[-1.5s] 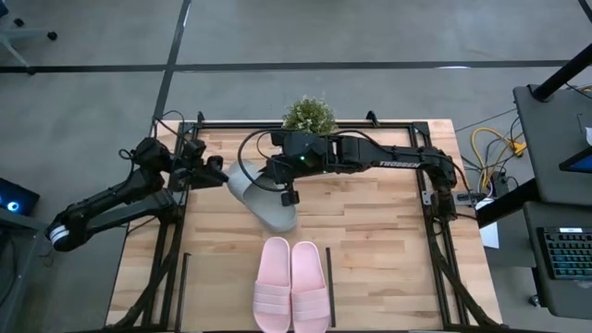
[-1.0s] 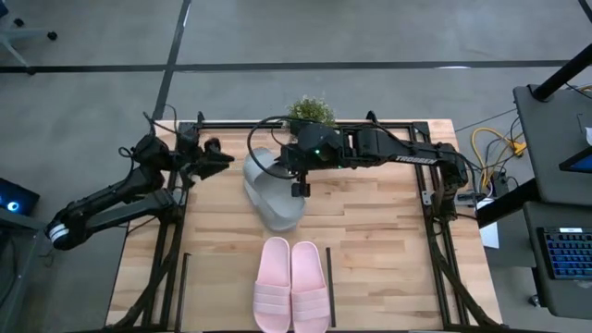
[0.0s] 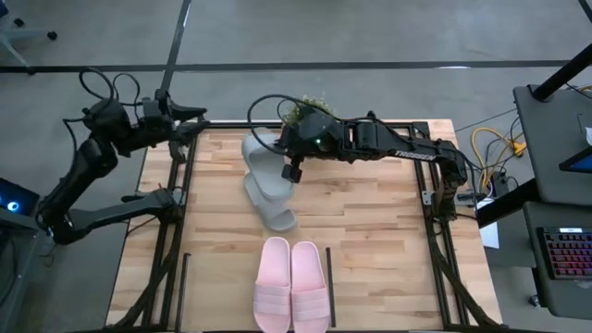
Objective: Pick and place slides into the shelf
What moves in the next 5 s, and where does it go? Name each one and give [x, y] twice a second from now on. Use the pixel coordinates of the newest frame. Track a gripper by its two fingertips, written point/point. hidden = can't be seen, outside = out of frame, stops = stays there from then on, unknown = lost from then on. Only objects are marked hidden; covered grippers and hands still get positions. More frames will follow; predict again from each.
grey slide sandal: [266, 165] [263, 158] [260, 150] [257, 143] [257, 143] [256, 143] [255, 143] [252, 145] [247, 157] [242, 190] [235, 223]
robot's left gripper: [205, 108]/[208, 117] [211, 114]/[215, 123] [230, 116]/[233, 127] [239, 123]/[242, 133] [242, 116]/[246, 126] [244, 111]/[248, 121] [243, 114]/[243, 115] [245, 117]/[245, 118] [235, 128]/[235, 128] [239, 166]/[239, 166] [229, 203]/[229, 203]
robot's right gripper: [275, 142]/[275, 142] [265, 139]/[265, 139] [264, 131]/[264, 130] [267, 124]/[267, 124] [266, 124]/[266, 124] [264, 124]/[264, 124] [263, 128]/[263, 128] [267, 124]/[268, 122] [291, 99]/[295, 91] [308, 100]/[313, 92] [311, 92]/[317, 86]

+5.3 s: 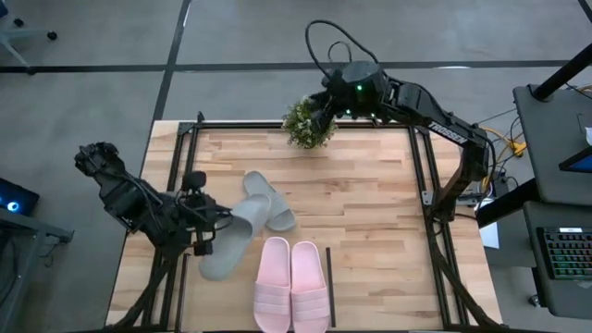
grey slide sandal: [234, 237] [239, 225] [244, 213] [245, 191] [245, 173] [246, 167] stops
robot's left gripper: [232, 211]/[232, 211] [231, 196]/[231, 196] [235, 194]/[235, 194] [232, 171]/[232, 171] [230, 157]/[230, 157] [231, 153]/[231, 153] [231, 152]/[231, 152] [230, 151]/[230, 151] [232, 155]/[233, 156] [223, 152]/[230, 161] [215, 159]/[217, 171]
robot's right gripper: [304, 104]/[308, 99] [291, 152]/[293, 146] [289, 169]/[291, 164] [272, 178]/[273, 175] [271, 190]/[277, 184] [262, 185]/[270, 178] [253, 188]/[260, 183] [255, 188]/[258, 186] stops

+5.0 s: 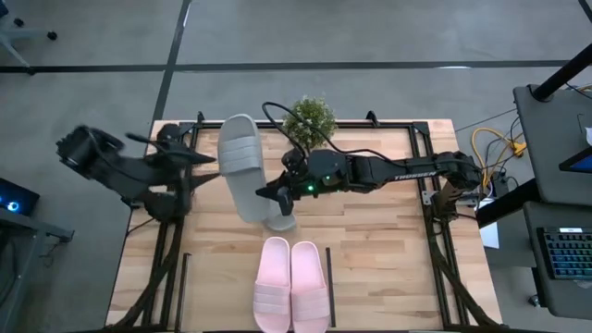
grey slide sandal: [243, 167] [242, 176] [242, 183] [243, 186] [244, 185] [246, 188] [249, 189] [249, 191] [250, 191] [251, 192] [247, 190]
robot's left gripper: [215, 159]/[217, 171] [190, 160]/[187, 171] [209, 194]/[202, 207] [231, 174]/[223, 189] [207, 150]/[203, 162] [212, 167]/[207, 177] [236, 174]/[233, 184] [226, 167]/[222, 178] [231, 174]/[228, 184] [238, 180]/[235, 187] [230, 180]/[230, 180]
robot's right gripper: [256, 190]/[257, 189] [257, 200]/[258, 198] [258, 205]/[259, 203] stops

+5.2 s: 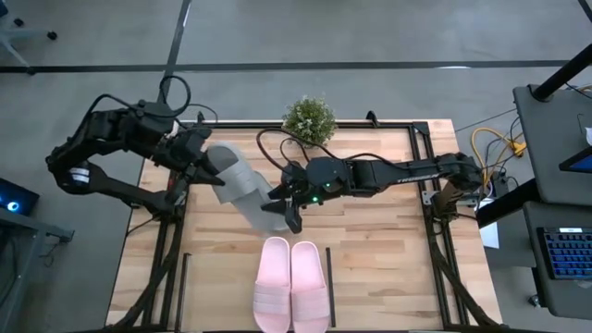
grey slide sandal: [243, 187] [226, 192] [213, 223] [210, 239] [208, 256] [211, 275] [206, 291] [204, 292] [201, 293] stops
robot's left gripper: [225, 179]/[225, 179] [213, 186]/[213, 186] [205, 210]/[205, 210] [218, 217]/[218, 217] [200, 241]/[200, 241] [203, 257]/[203, 257] [200, 277]/[200, 277] [199, 273]/[199, 273] [195, 274]/[195, 274] [195, 277]/[193, 279] [193, 277]/[188, 280]
robot's right gripper: [261, 208]/[262, 200] [273, 207]/[275, 195] [282, 190]/[286, 178] [285, 186]/[289, 175] [285, 180]/[290, 169] stops

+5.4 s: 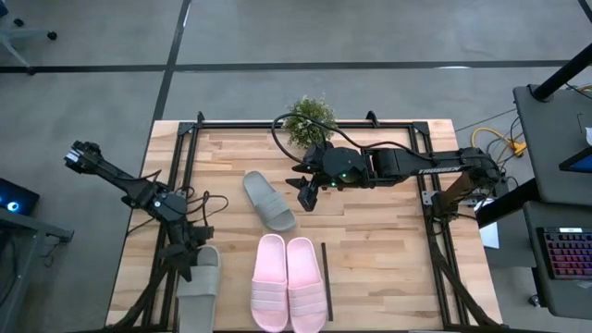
robot's left gripper: [192, 279]/[187, 281] [195, 279]/[190, 281] [200, 276]/[196, 278] [200, 272]/[196, 276] [200, 270]/[198, 274] [194, 265]/[193, 270] [191, 260]/[189, 264] [213, 221]/[212, 228] [231, 190]/[233, 198] [247, 158]/[249, 164] [254, 164]/[256, 166]
robot's right gripper: [286, 180]/[291, 170] [286, 181]/[291, 171] [280, 194]/[284, 183] [281, 199]/[284, 188] [283, 201]/[285, 189] [283, 201]/[286, 190] [284, 201]/[287, 190] [283, 201]/[286, 190] [283, 187]/[287, 176] [285, 180]/[289, 168] [309, 167]/[314, 156]

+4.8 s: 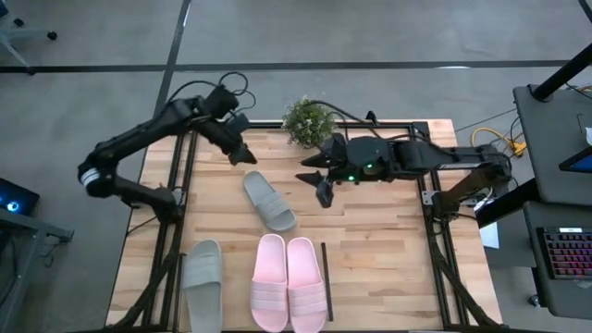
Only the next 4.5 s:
robot's left gripper: [255, 156]/[257, 159] [256, 173]/[259, 175] [263, 185]/[265, 189] [263, 187]/[265, 193] [262, 189]/[267, 196] [260, 194]/[265, 202] [262, 197]/[266, 205] [265, 200]/[269, 206] stops
robot's right gripper: [295, 175]/[299, 164] [322, 158]/[326, 146] stops

